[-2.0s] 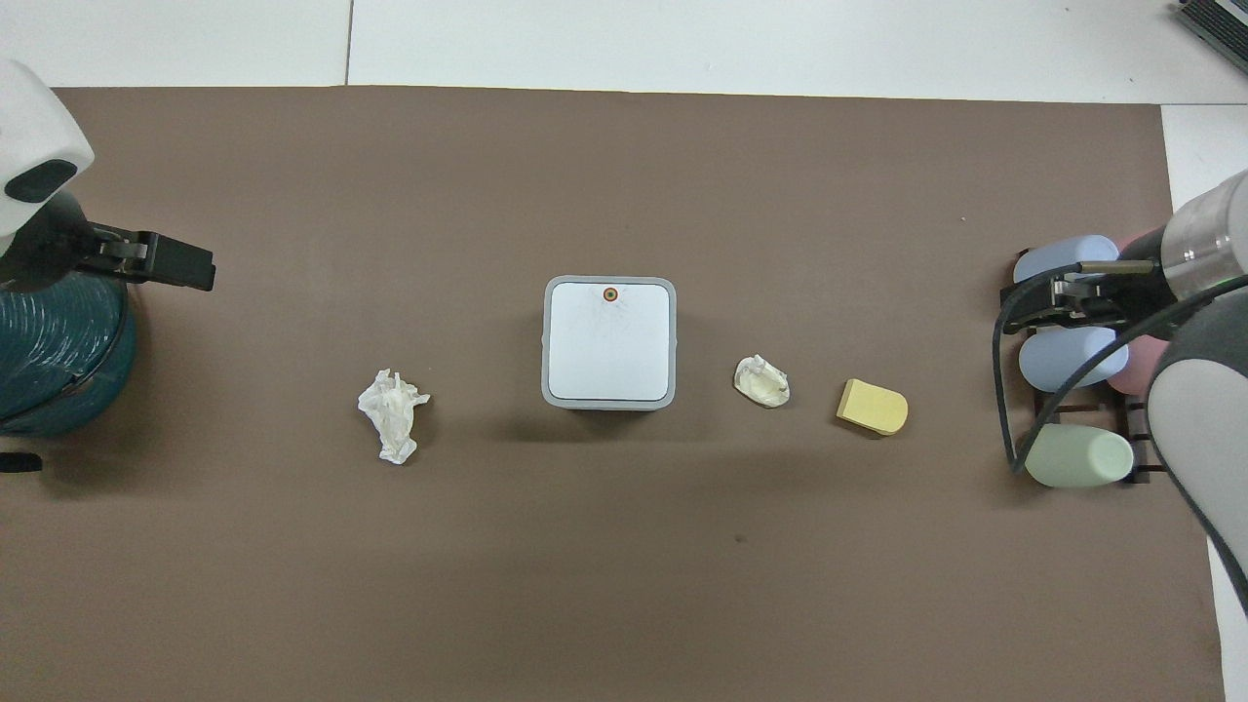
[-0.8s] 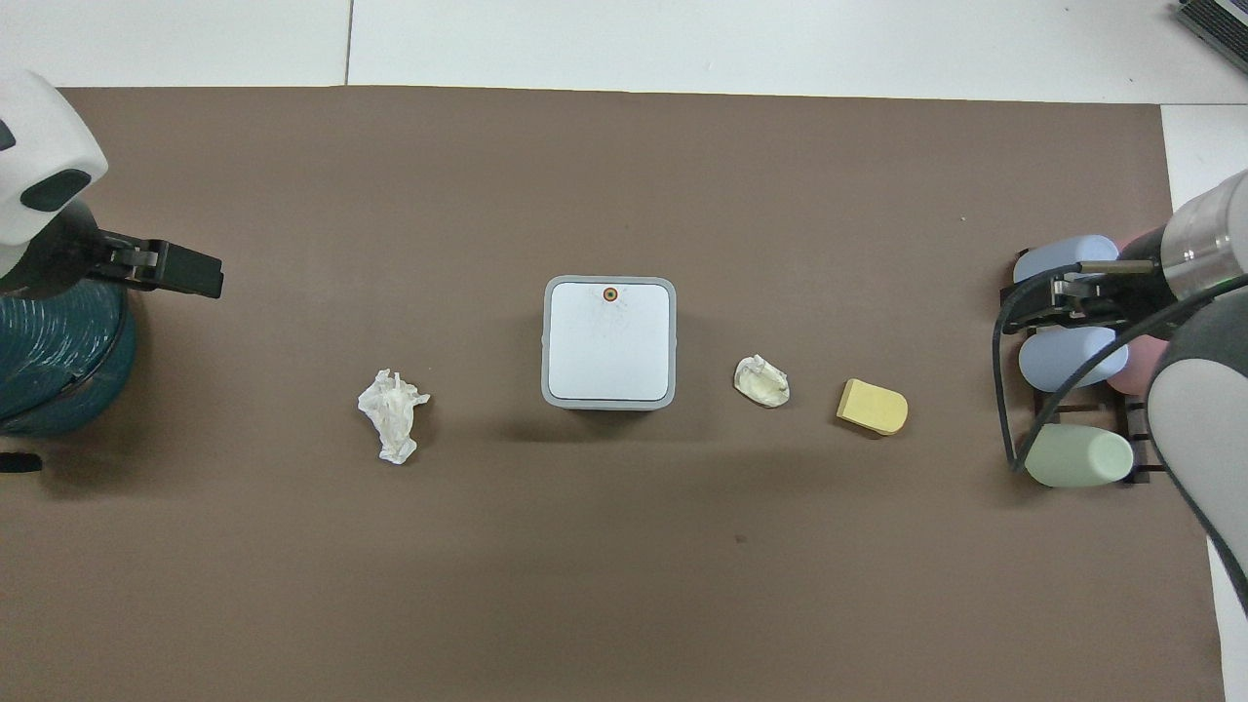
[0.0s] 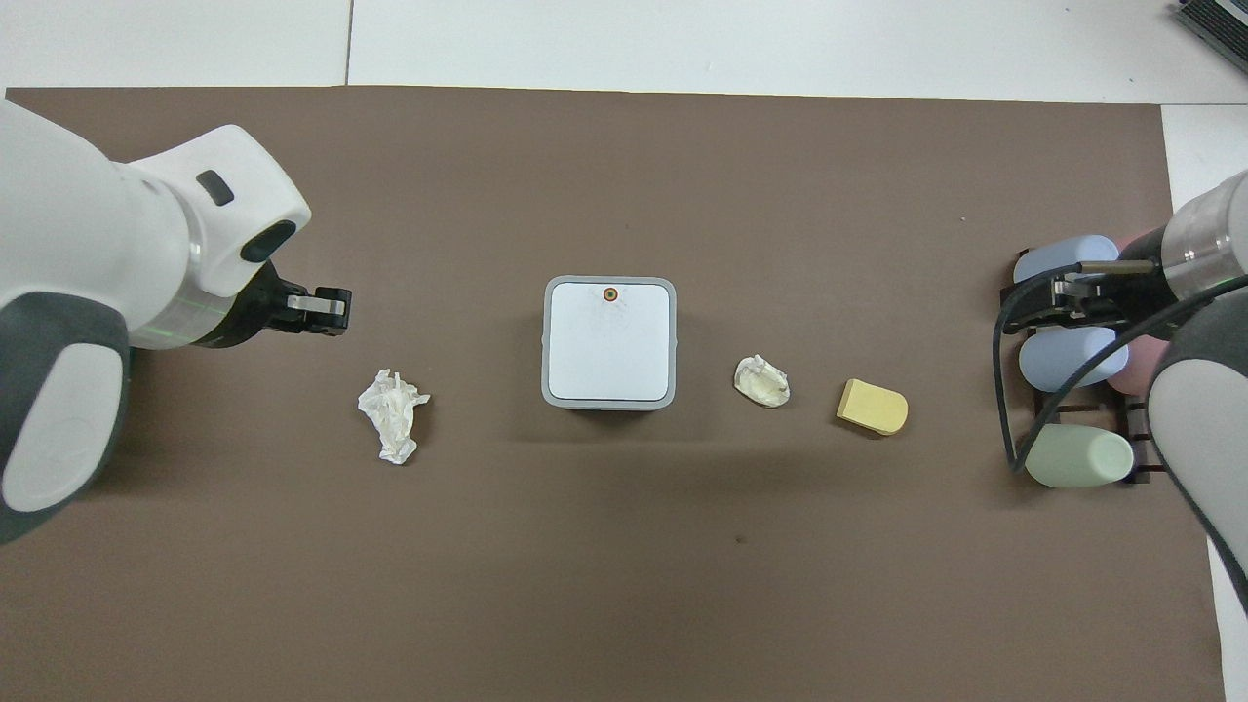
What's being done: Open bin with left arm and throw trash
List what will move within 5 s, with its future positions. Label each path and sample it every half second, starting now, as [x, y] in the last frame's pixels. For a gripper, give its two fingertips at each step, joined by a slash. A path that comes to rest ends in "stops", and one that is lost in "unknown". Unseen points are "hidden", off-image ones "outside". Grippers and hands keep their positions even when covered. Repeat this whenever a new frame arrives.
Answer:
robot's left gripper: [329, 319]/[284, 315] [431, 338]/[430, 338] [539, 358]/[538, 358] [608, 345]/[608, 345] [616, 321]/[616, 321] [614, 308]/[613, 308] [615, 306]/[615, 306] [585, 300]/[584, 300] [501, 304]/[501, 304] [405, 277]/[388, 276] [412, 313]/[335, 300]
robot's right gripper: [1117, 327]/[1011, 322] [1117, 327]/[1011, 322] [1117, 327]/[1011, 322] [1117, 327]/[1011, 322] [1114, 327]/[1008, 323] [1117, 327]/[1011, 322] [1117, 334]/[1012, 328] [1059, 358]/[967, 354] [998, 390]/[919, 387] [962, 397]/[890, 395] [941, 404]/[876, 404]

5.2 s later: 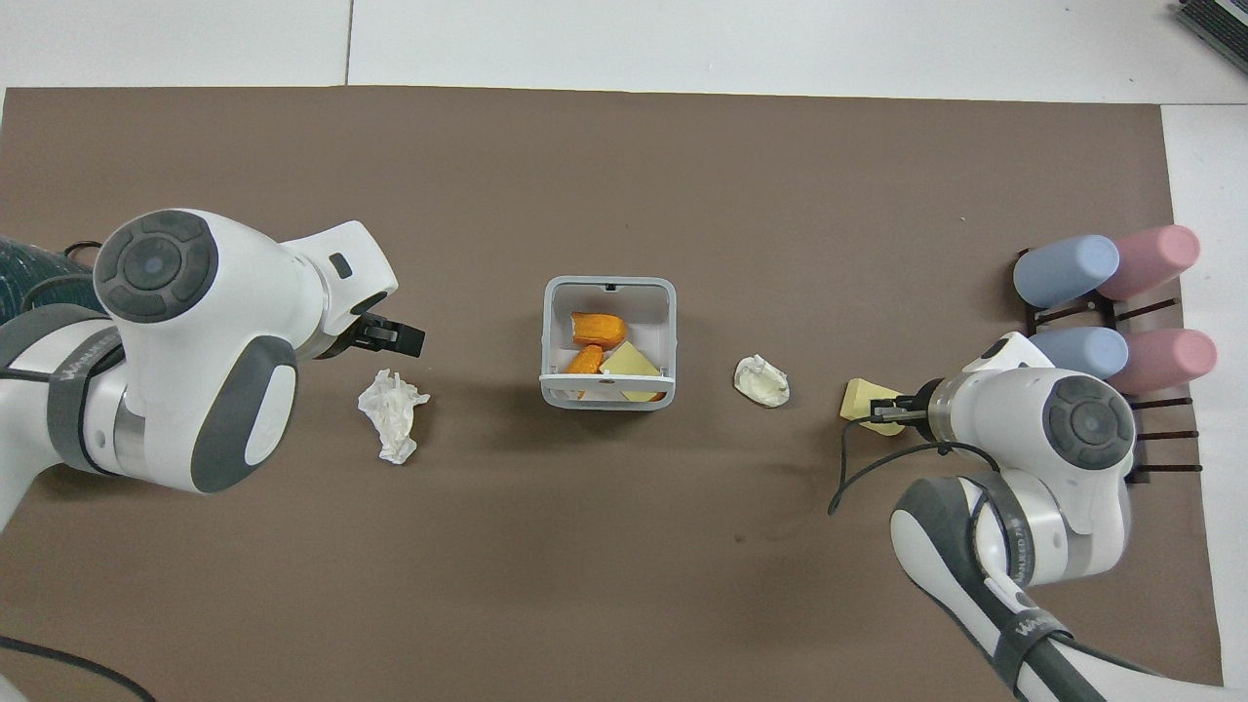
large crumpled white tissue: [394, 413] [394, 413] [394, 413] [393, 416] [382, 403] [388, 361] [500, 354] [570, 350] hidden hidden [606, 340]
small crumpled paper wad: [762, 380] [762, 380] [762, 380] [762, 380] [762, 380] [762, 380] [762, 380] [762, 380] [764, 383] [756, 381] [739, 369]
yellow sponge piece: [874, 408] [891, 398] [883, 379] [696, 318] [620, 319] [640, 331] stops
robot's left gripper: [402, 338]/[325, 321] [412, 370]/[345, 353] [415, 385]/[364, 372] [402, 388]/[383, 383] [395, 369]/[393, 369] [380, 311]/[377, 311] [515, 303]/[512, 302] [590, 311]/[587, 311] [619, 313]/[617, 313] [627, 308]/[595, 308] [595, 293]/[517, 295]
robot's right gripper: [923, 405]/[882, 406] [911, 396]/[908, 396] [864, 346]/[861, 345] [726, 323]/[723, 322] [643, 325]/[636, 321] [695, 325]/[636, 298] [793, 316]/[728, 300] [807, 351]/[745, 355] [780, 361]/[759, 363] [757, 371]/[756, 371] [755, 339]/[753, 339]

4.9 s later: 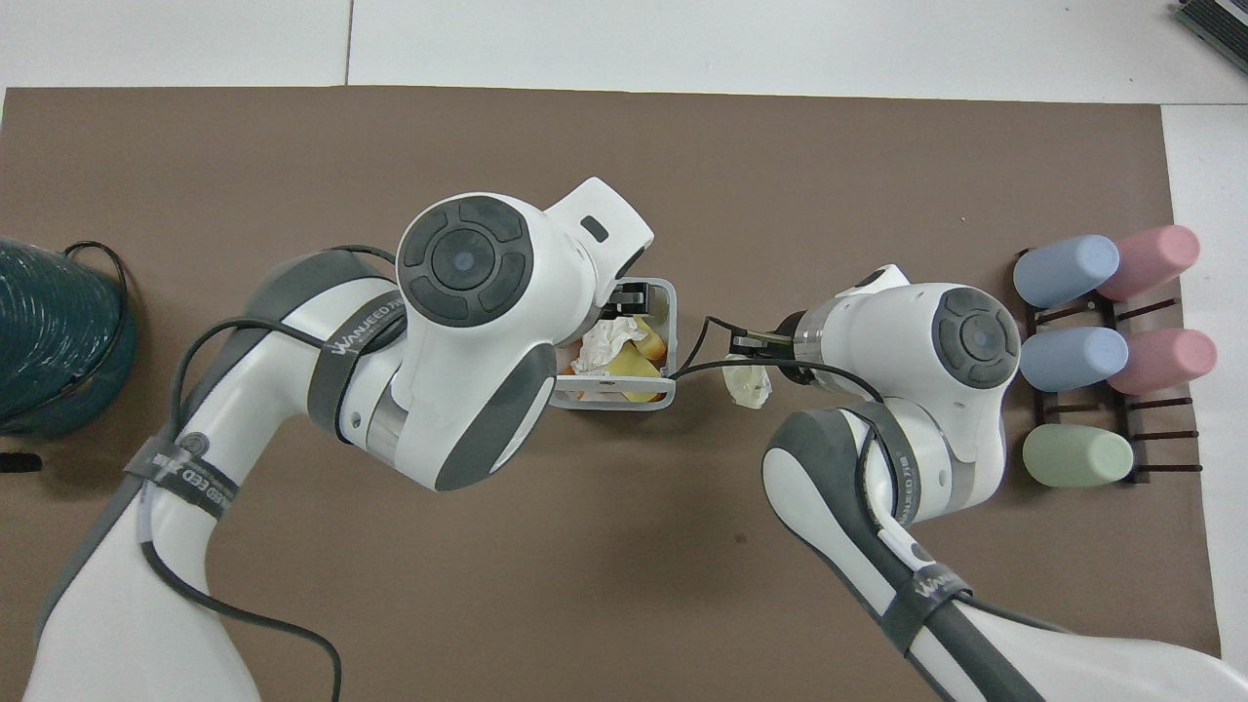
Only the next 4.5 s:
small crumpled paper wad: [747, 378] [713, 339] [630, 339] [620, 341] stops
robot's left gripper: [618, 299]/[541, 300] [479, 267]/[400, 261] [303, 254]/[224, 234] [193, 260]/[104, 231] [180, 258]/[88, 228] stops
robot's right gripper: [757, 348]/[755, 348] [728, 310]/[727, 309] [649, 321]/[648, 320] [655, 339]/[618, 320] [723, 328]/[658, 289] [900, 327]/[826, 296] [1066, 314]/[975, 295] [1119, 311]/[1016, 294] [1117, 312]/[1014, 297] [1119, 322]/[1015, 310]

